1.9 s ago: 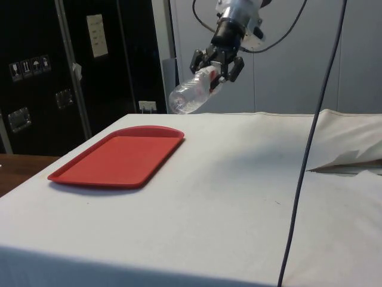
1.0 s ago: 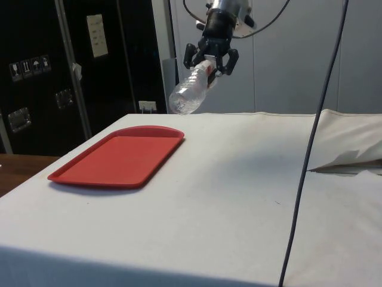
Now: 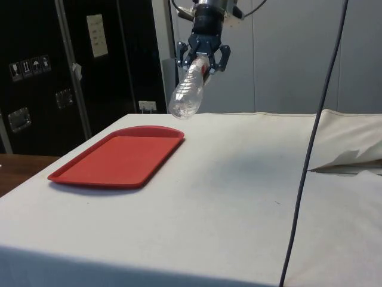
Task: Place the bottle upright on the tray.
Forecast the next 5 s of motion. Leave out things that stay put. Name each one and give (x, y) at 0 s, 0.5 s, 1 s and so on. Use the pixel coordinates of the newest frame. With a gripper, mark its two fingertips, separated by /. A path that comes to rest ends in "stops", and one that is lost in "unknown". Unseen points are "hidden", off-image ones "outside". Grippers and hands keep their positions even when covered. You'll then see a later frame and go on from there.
clear plastic bottle: (190, 86) (189, 85) (186, 83) (184, 79) (182, 74) (179, 71) (177, 68) (173, 66) (169, 63) (166, 60) (161, 58)
black robot gripper: (190, 80)/(204, 83) (188, 78)/(202, 81) (184, 75)/(198, 77) (180, 71)/(195, 72) (178, 67)/(192, 67) (174, 63)/(189, 63) (170, 60)/(185, 60) (165, 57)/(181, 56) (161, 56)/(177, 54) (156, 53)/(172, 51) (150, 50)/(166, 47)

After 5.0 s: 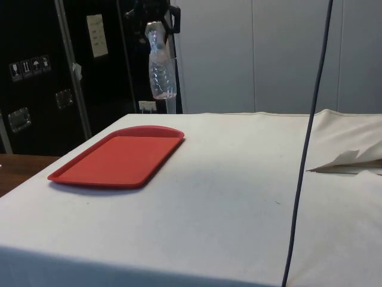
clear plastic bottle: (161, 57) (154, 55) (147, 54) (140, 54) (136, 55) (129, 55) (123, 58) (119, 64) (116, 70) (113, 76) (111, 80)
black robot gripper: (150, 50)/(166, 47) (144, 48)/(160, 46) (136, 47)/(153, 44) (130, 48)/(147, 45) (126, 48)/(142, 46) (120, 49)/(137, 46) (113, 51)/(130, 49) (110, 58)/(127, 55) (108, 63)/(125, 62) (105, 69)/(123, 68) (104, 73)/(121, 72)

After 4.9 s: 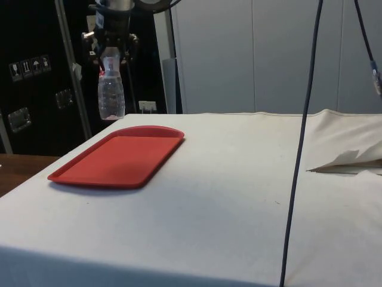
clear plastic bottle: (111, 80) (112, 82) (112, 86) (112, 91) (110, 96) (109, 101) (111, 104) (114, 107) (117, 108) stops
black robot gripper: (103, 72)/(121, 71) (104, 75)/(122, 73) (104, 80)/(121, 77) (104, 85)/(121, 83) (104, 90)/(121, 88) (103, 94)/(119, 92) (105, 98)/(121, 95) (107, 100)/(123, 97) (110, 102)/(126, 99) stops

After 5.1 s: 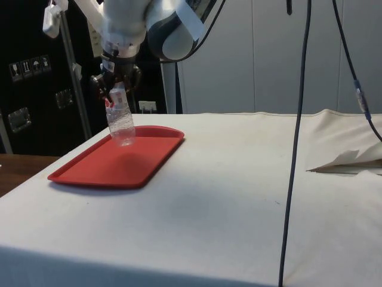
clear plastic bottle: (119, 109) (119, 109) (118, 110) (117, 112) (114, 114) (112, 116) (110, 119) (110, 120) stops
black robot gripper: (112, 103)/(127, 99) (112, 104)/(127, 100) (111, 105)/(127, 101) (110, 107)/(125, 103) (107, 109)/(123, 105) (105, 111)/(121, 108) (103, 114)/(120, 110) (103, 115)/(120, 112) stops

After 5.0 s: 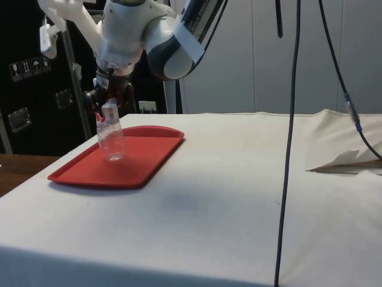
black robot gripper: (102, 118)/(119, 114) (101, 118)/(118, 114) (94, 119)/(122, 113) (90, 118)/(125, 110) (91, 112)/(125, 104) (94, 106)/(128, 99) (99, 98)/(132, 91) (103, 87)/(136, 81) (105, 72)/(139, 66) (106, 56)/(141, 52) (107, 41)/(143, 37)

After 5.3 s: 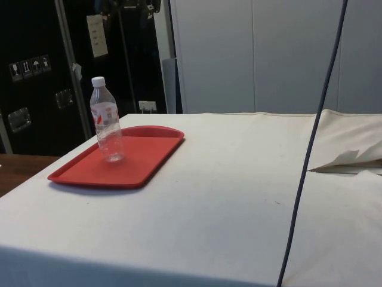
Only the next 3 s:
black robot gripper: (107, 32)/(144, 29) (110, 27)/(147, 24) (111, 24)/(149, 22) (113, 25)/(151, 24) (115, 26)/(154, 25) (118, 27)/(158, 27) (122, 29)/(161, 29)

